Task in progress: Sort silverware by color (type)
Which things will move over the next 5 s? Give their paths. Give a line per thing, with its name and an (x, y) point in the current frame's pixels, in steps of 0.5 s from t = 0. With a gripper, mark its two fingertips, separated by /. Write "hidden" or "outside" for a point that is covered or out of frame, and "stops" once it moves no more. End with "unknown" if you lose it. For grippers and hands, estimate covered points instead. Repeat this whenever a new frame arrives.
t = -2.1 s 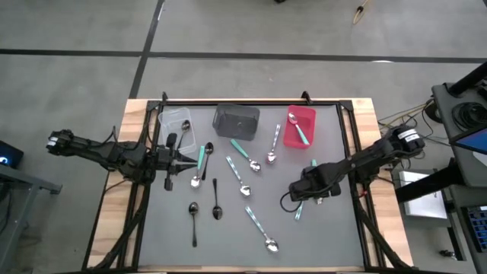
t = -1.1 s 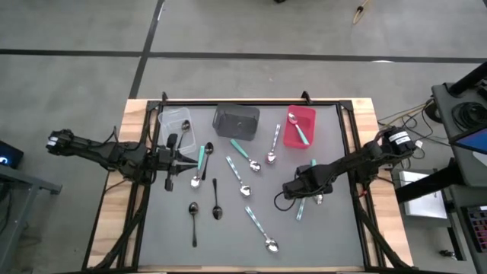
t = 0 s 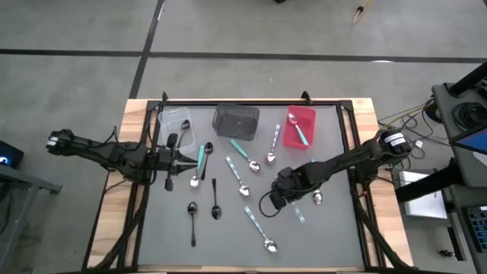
silver spoon with patterned blue handle: (291, 201) (268, 170) (256, 142) (244, 114) (240, 109) (243, 114) (243, 116) (241, 116) stops
robot's left gripper: (198, 163)/(198, 165) (198, 162)/(198, 164) (198, 159)/(198, 161) (196, 148)/(196, 150) (196, 148)/(196, 149) (196, 148)/(196, 150) (196, 148)/(196, 150) (196, 148)/(196, 150) (196, 148)/(196, 150) (196, 148)/(196, 150) (199, 160)/(199, 161)
robot's right gripper: (287, 197)/(287, 196) (264, 164)/(264, 164) (250, 126)/(250, 125) (241, 109)/(241, 109) (237, 108)/(237, 108) (241, 114)/(241, 113) (241, 115)/(241, 114) (240, 115)/(241, 114) (240, 115)/(241, 113) (239, 116)/(240, 114) (224, 135)/(224, 133)

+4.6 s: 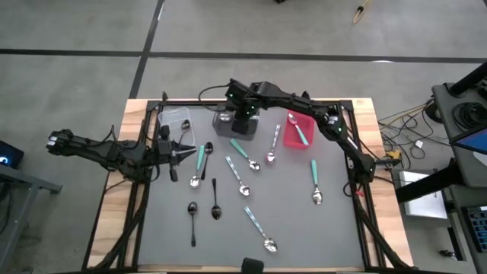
robot's left gripper: (196, 148)/(196, 150) (201, 163)/(201, 165) (212, 182)/(212, 184) (216, 183)/(217, 184) (220, 179)/(220, 180) (228, 180)/(228, 181) (231, 183)/(231, 184) (230, 181)/(231, 182) (212, 185)/(213, 186) (196, 177)/(196, 177) (191, 166)/(191, 166)
robot's right gripper: (238, 118)/(238, 116) (222, 139)/(222, 137) (222, 152)/(221, 150) (233, 152)/(233, 150) (242, 150)/(242, 148) (243, 149)/(243, 147) (244, 149)/(244, 147) (245, 149)/(245, 147) (257, 145)/(257, 143) (260, 147)/(260, 145) (267, 156)/(268, 154)

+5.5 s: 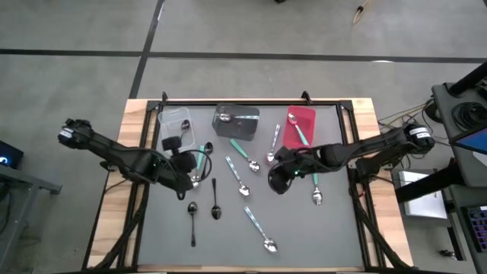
black spoon: (216, 199) (216, 199) (216, 199) (216, 199) (216, 199) (216, 199) hidden hidden hidden (221, 188) (221, 166)
robot's left gripper: (195, 158)/(195, 158) (195, 174)/(195, 174) (195, 183)/(195, 183) (206, 190)/(206, 190) (212, 194)/(211, 198) (216, 191)/(213, 197) (221, 194)/(218, 200) (223, 197)/(222, 201) (223, 200)/(223, 200) (222, 188)/(222, 188) (221, 166)/(221, 166)
robot's right gripper: (268, 176)/(269, 174) (263, 190)/(264, 189) (259, 196)/(259, 194) (270, 201)/(270, 199) (264, 204)/(263, 202) (276, 194)/(275, 192) (279, 188)/(279, 186) (279, 187)/(279, 185) (279, 187)/(279, 185) (278, 186)/(277, 183) (255, 173)/(255, 171)

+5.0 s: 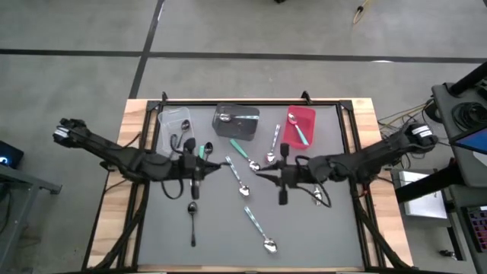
black spoon: (221, 166) (226, 170) (243, 179) (247, 179) (250, 179) (250, 167) (248, 158) (246, 156) stops
robot's left gripper: (221, 166)/(221, 166) (228, 170)/(228, 170) (245, 178)/(245, 178) (252, 180)/(252, 180) (252, 178)/(252, 179) (243, 163)/(246, 172) (239, 154)/(244, 162) (243, 148)/(248, 156) (247, 150)/(251, 157) (246, 147)/(249, 152) (248, 149)/(248, 150)
robot's right gripper: (255, 173)/(255, 171) (250, 174)/(250, 166) (250, 179)/(249, 166) (250, 176)/(249, 170) (250, 173)/(250, 173) (250, 160)/(250, 160) (252, 148)/(252, 147) (250, 143)/(251, 143) stops

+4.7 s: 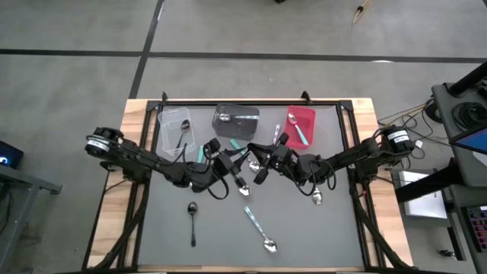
black spoon: (243, 155) (243, 155) (243, 153) (220, 135) (198, 132) (178, 133) (170, 133) (172, 133) (175, 131) stops
robot's left gripper: (247, 147)/(249, 151) (248, 150)/(248, 150) (247, 149)/(247, 149) (227, 133)/(228, 133) (185, 119)/(185, 119) (176, 128)/(176, 128) (173, 134)/(173, 134) (175, 133)/(175, 133) stops
robot's right gripper: (249, 144)/(249, 144) (249, 144)/(249, 144) (248, 147)/(252, 141) (254, 146)/(259, 138) (258, 142)/(263, 134) stops

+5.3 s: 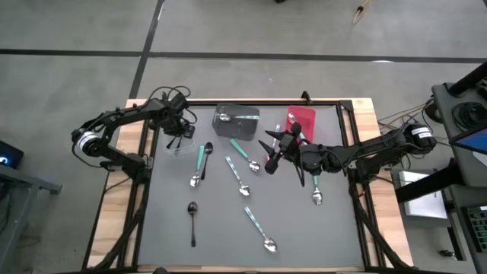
robot's left gripper: (178, 135)/(178, 135) (180, 133)/(180, 133) (179, 133)/(180, 134) (179, 134)/(180, 134) (182, 128)/(184, 129) (198, 132)/(200, 134) (209, 158)/(209, 160) (212, 162)/(213, 165) stops
robot's right gripper: (259, 140)/(264, 132) (259, 140)/(264, 132) (259, 140)/(264, 132) (259, 140)/(264, 132) (259, 140)/(264, 132) (262, 148)/(267, 142) (262, 160)/(266, 157) (274, 176)/(278, 173) (314, 177)/(319, 175) (313, 171)/(318, 169) (313, 172)/(318, 170)

